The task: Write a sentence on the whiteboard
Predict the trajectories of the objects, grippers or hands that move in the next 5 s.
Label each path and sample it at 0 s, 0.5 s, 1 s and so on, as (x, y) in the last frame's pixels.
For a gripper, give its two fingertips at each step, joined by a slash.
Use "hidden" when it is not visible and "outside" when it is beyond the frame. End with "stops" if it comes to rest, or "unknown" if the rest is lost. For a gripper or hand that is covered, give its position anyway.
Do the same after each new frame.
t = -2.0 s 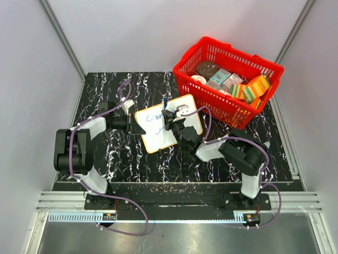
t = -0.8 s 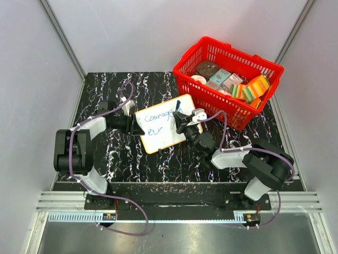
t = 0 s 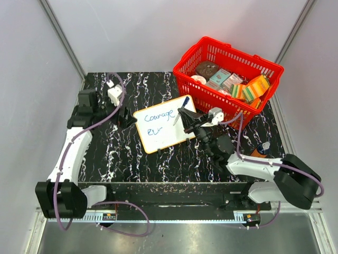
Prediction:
blue-capped marker: (181, 111) (173, 112) (176, 112) (163, 109) (163, 114) (166, 116) (166, 116) (166, 114) (174, 118) (180, 116) (178, 114)
robot's left gripper: (126, 109)/(138, 120) (171, 112)/(171, 126) (176, 123)/(176, 124) (161, 118)/(161, 120) (163, 130)/(163, 131) (165, 131)/(165, 132) (166, 131)/(166, 133) (166, 132)/(165, 133) (139, 117)/(145, 127) (133, 127)/(140, 127) (143, 127)/(146, 129)
robot's right gripper: (180, 108)/(180, 108) (172, 112)/(172, 112) (175, 110)/(176, 109) (183, 115)/(190, 103) (174, 120)/(170, 114) (167, 125)/(164, 112) (163, 122)/(162, 114) (162, 120)/(162, 120) (172, 118)/(172, 118) (179, 114)/(179, 114) (177, 112)/(177, 112)

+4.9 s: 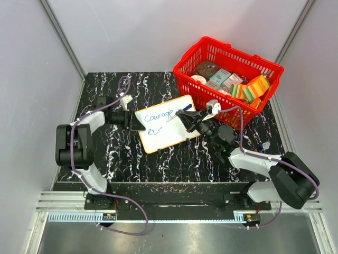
blue-capped marker: (179, 113) (171, 120) (170, 124) (169, 126) (168, 124) (167, 122) (167, 121) (169, 119) (168, 117) (167, 118) (169, 121)
robot's right gripper: (177, 112)/(177, 112) (170, 118)/(170, 118) (167, 125)/(167, 125) (167, 124)/(167, 124) (166, 121)/(166, 121) (166, 120)/(166, 120) (166, 119)/(166, 119) (169, 116)/(169, 116) (166, 114)/(166, 114) (166, 116)/(166, 116) (168, 118)/(168, 118)

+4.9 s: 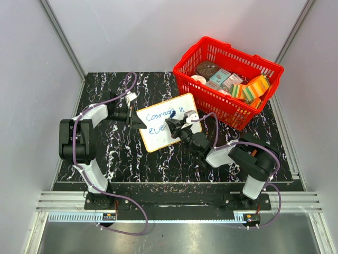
blue-capped marker: (168, 121) (170, 120) (172, 119) (172, 118) (171, 116) (171, 116) (171, 118) (172, 117) (172, 115) (174, 115) (175, 116)
robot's right gripper: (167, 118)/(167, 118) (170, 117)/(170, 117) (171, 116)/(171, 116) (171, 115)/(171, 115) (170, 113)/(170, 113) (169, 114)/(169, 114) (170, 117)/(170, 117) (170, 116)/(170, 116) (171, 112)/(171, 112) (172, 113)/(172, 113) (174, 113)/(174, 113)

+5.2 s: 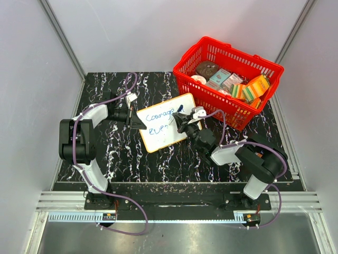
blue-capped marker: (176, 115) (175, 114) (176, 114) (178, 115) (179, 115) (179, 115) (179, 121) (180, 121) (185, 117) (191, 114) (196, 113)
robot's right gripper: (175, 112)/(175, 112) (175, 111)/(175, 111) (176, 114)/(176, 114) (177, 116)/(177, 116) (179, 109)/(179, 109) (179, 111)/(179, 111) (178, 118)/(178, 118) (179, 122)/(179, 122) (184, 113)/(184, 113) (190, 111)/(190, 111) (196, 109)/(196, 109)

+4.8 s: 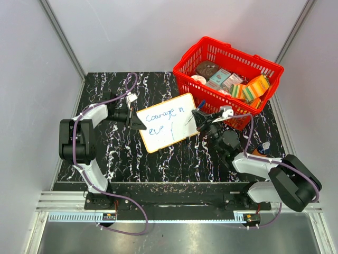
blue-capped marker: (195, 113) (197, 113) (193, 113) (189, 110) (185, 114) (184, 113) (183, 110) stops
robot's right gripper: (194, 110)/(194, 110) (196, 110)/(196, 110) (193, 110)/(193, 110) (187, 105)/(187, 105) (183, 111)/(183, 111) (184, 111)/(184, 111) (181, 106)/(181, 106) (181, 105)/(181, 105) (182, 109)/(182, 109) (181, 106)/(181, 106) (182, 104)/(182, 104)

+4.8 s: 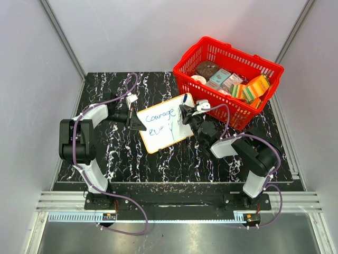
blue-capped marker: (183, 107) (184, 110) (185, 111) (186, 108) (186, 108) (186, 107) (188, 107) (188, 108) (189, 109) (190, 109) (192, 107)
robot's right gripper: (181, 104)/(181, 104) (182, 105)/(182, 105) (184, 109)/(184, 109) (186, 105)/(186, 105) (185, 106)/(185, 106) (186, 104)/(186, 104) (187, 101)/(187, 101) (185, 102)/(185, 102) (187, 107)/(187, 107) (189, 106)/(189, 106) (192, 103)/(192, 103)

